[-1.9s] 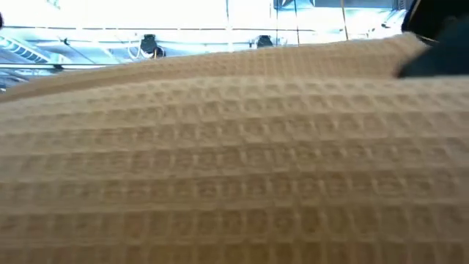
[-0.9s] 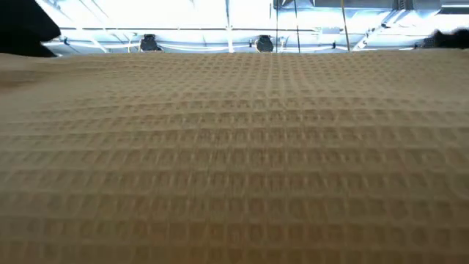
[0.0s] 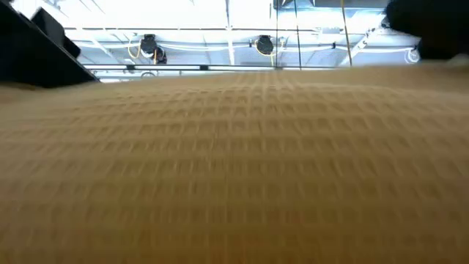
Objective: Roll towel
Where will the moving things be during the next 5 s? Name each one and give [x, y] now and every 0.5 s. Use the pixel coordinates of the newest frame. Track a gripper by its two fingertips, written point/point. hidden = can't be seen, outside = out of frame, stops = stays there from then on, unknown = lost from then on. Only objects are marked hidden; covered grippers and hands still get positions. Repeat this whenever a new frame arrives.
yellow waffle towel: [237, 169] [242, 176] [242, 176] [242, 175] [243, 174] [243, 174] [242, 174] [239, 176] [230, 179] [219, 179] [213, 178]
robot's left gripper: [104, 94]/[87, 85] [130, 160]/[126, 160] [128, 172]/[125, 174] [126, 175]/[122, 176] [122, 178]/[118, 180] [122, 178]/[117, 180] [119, 181]/[114, 182] [116, 183]/[111, 185] [116, 182]/[111, 184] [98, 26]/outside [66, 165]/outside
robot's right gripper: [396, 14]/[393, 17] [342, 149]/[342, 150] [357, 106]/[355, 109] outside outside/[451, 35] outside/[396, 85] [418, 215]/[350, 137] [438, 255]/[356, 162] [400, 258]/[361, 210] [369, 241]/[364, 235] [356, 234]/[351, 227]

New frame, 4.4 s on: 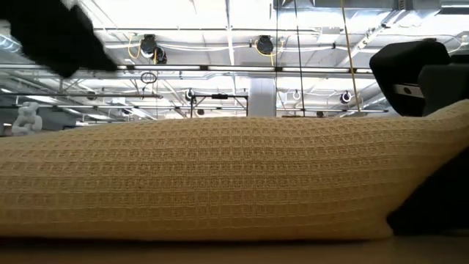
yellow waffle towel: [221, 180] [214, 179] [210, 177] [187, 123] [177, 105] [186, 103] [183, 126] [178, 159] [185, 149] [184, 149] [194, 136]
robot's left gripper: [115, 76]/[94, 54] [54, 136]/outside [71, 198]/[2, 239] [79, 20]/[69, 10] [24, 81]/[15, 74] outside outside outside outside outside outside
robot's right gripper: [373, 243]/[368, 236] [358, 236]/[353, 229] [354, 226]/[350, 221] [354, 171]/[350, 169] [317, 105]/[314, 109] [323, 48]/[320, 56] [266, 60]/[264, 71] [267, 141]/[266, 160] [351, 47]/[303, 106] [284, 119]/[265, 146] [330, 43]/[328, 49]

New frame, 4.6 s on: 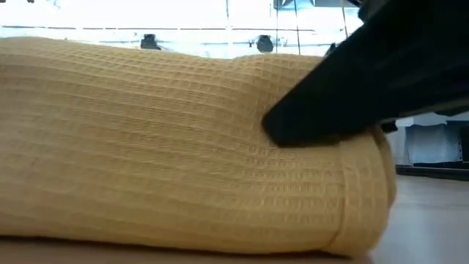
yellow waffle towel: [183, 150] [198, 131] [212, 112] [221, 102] [210, 124] [199, 145] [193, 157] [191, 161] [189, 166] stops
robot's left gripper: outside [96, 34]/[91, 24] [179, 25]/[179, 23] [155, 49]/[155, 47] [71, 82]/[68, 76] [86, 108]/[84, 102] [105, 139]/[105, 136] [111, 142]/[111, 138] [115, 144]/[117, 140] [131, 119]/[132, 111] outside
robot's right gripper: [274, 122]/[264, 140] [323, 63]/[323, 64] [294, 38]/[294, 38] [306, 62]/[306, 62] [310, 77]/[310, 78] [311, 148]/[311, 148] [318, 159]/[318, 166] [332, 1]/[319, 30] [244, 105]/[244, 106] [246, 178]/[246, 178] [247, 183]/[247, 183]

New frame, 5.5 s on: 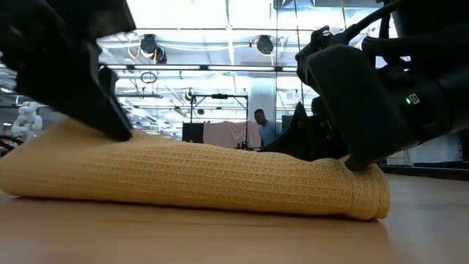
yellow waffle towel: [189, 174] [196, 169] [198, 173] [199, 177] [201, 179] [204, 181] [208, 179] [216, 173] [224, 167] [229, 164] [229, 164]
robot's left gripper: [137, 136]/[130, 136] [123, 147]/[118, 148] [122, 134]/[116, 133] [154, 102]/[145, 97] [112, 160]/[102, 159] [135, 129]/[125, 122] [138, 133]/[127, 125] [137, 81]/[128, 66] [133, 119]/[127, 113] [171, 72]/[164, 58] [165, 56]/[153, 29]
robot's right gripper: [248, 184]/[248, 184] [246, 98]/[246, 98] [232, 146]/[232, 146] [233, 177]/[233, 177] [235, 177]/[235, 177] [233, 78]/[233, 78] [238, 146]/[238, 146] [302, 96]/[302, 96] [342, 82]/[342, 82] [360, 95]/[360, 95] [417, 69]/[417, 69]

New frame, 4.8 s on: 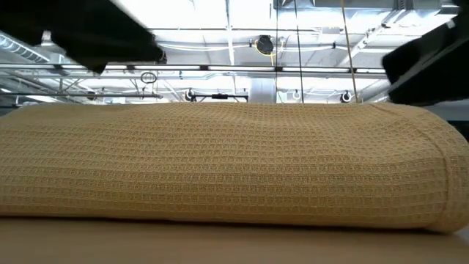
yellow waffle towel: [229, 164] [229, 164] [229, 164] [229, 164] [232, 169] [232, 166] [232, 166] [218, 174] [226, 170] [261, 171] [276, 172]
robot's left gripper: [161, 58]/[150, 41] [142, 42]/outside [117, 55]/[84, 18] [130, 63]/[106, 33] [117, 134]/[62, 152] [117, 70]/outside [133, 110]/[76, 134] [148, 133]/[110, 138] [125, 102]/[75, 96] [132, 31]/outside [175, 44]/outside
robot's right gripper: [388, 100]/[388, 100] outside [437, 52]/[405, 67] [377, 77]/[356, 87] outside/[432, 120] outside/[400, 93] [352, 6]/[315, 44] [304, 173]/[304, 173] [305, 140]/[304, 140] outside/[438, 105] outside/[407, 47]

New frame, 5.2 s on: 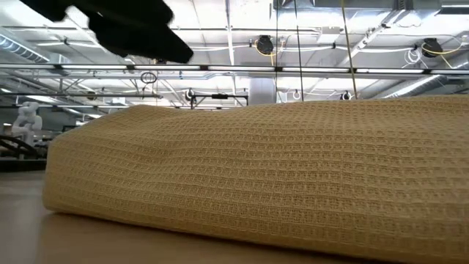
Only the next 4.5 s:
yellow waffle towel: [276, 172] [276, 176] [272, 174] [267, 174] [267, 174] [267, 174] [267, 174] [261, 174] [252, 175] [251, 175]
robot's left gripper: [191, 56]/[169, 19] [186, 157]/[190, 168] [174, 154]/[184, 155] [173, 79]/[149, 63] [206, 42]/[180, 14] [243, 78]/[236, 70] [241, 116]/[238, 116] [242, 118]/[244, 115] [230, 53]/[223, 21] [134, 76]/[103, 90]
robot's right gripper: outside outside outside/[463, 87] outside outside/[447, 20] outside/[448, 77] outside/[404, 107] [438, 216]/[353, 130] [396, 209]/[369, 182] [391, 205]/[384, 198]

